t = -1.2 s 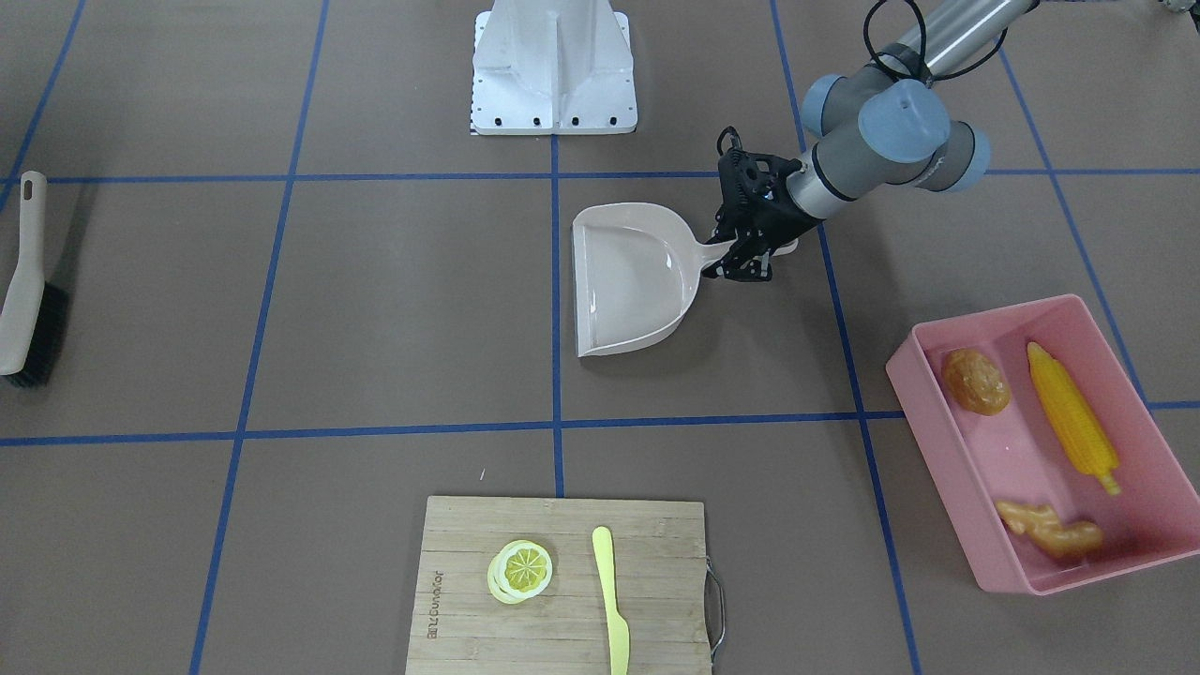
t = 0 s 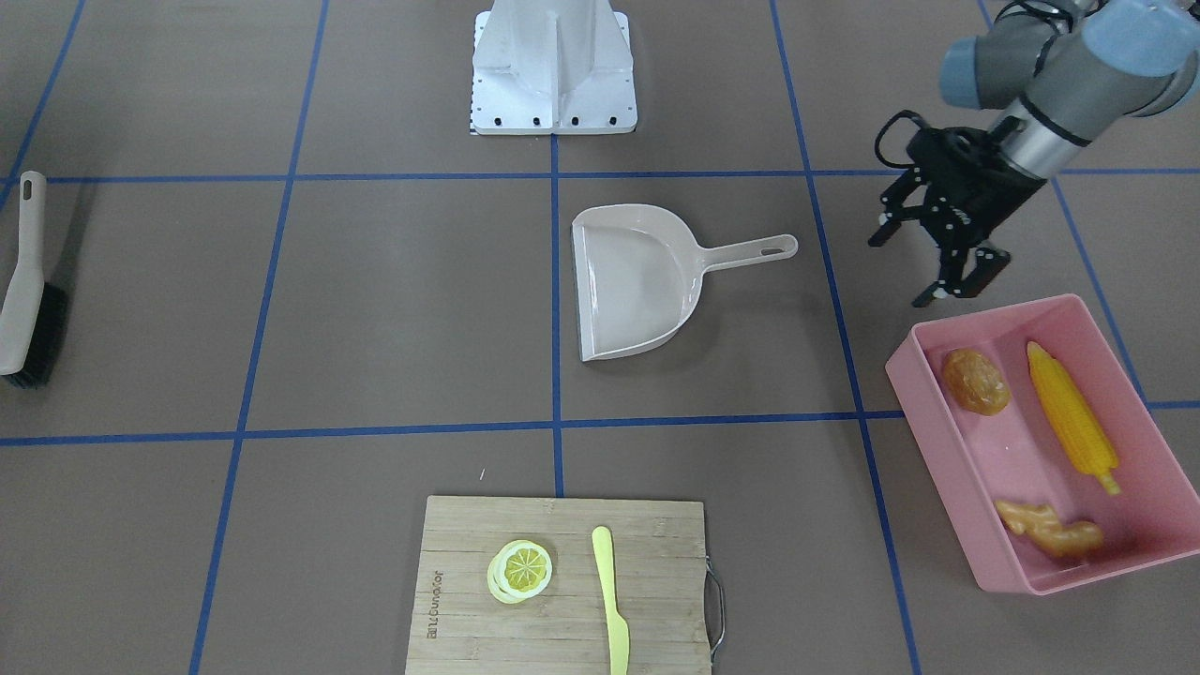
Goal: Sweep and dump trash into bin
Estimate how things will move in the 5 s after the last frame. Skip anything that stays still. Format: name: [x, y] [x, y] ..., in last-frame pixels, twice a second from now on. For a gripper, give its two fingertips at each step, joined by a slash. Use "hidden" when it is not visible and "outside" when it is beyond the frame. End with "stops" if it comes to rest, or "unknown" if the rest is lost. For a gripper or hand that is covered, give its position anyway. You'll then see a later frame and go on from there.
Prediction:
robot's left gripper: [916, 303]/[876, 248] outside/[1122, 249] outside outside outside outside outside outside/[1187, 196] stops

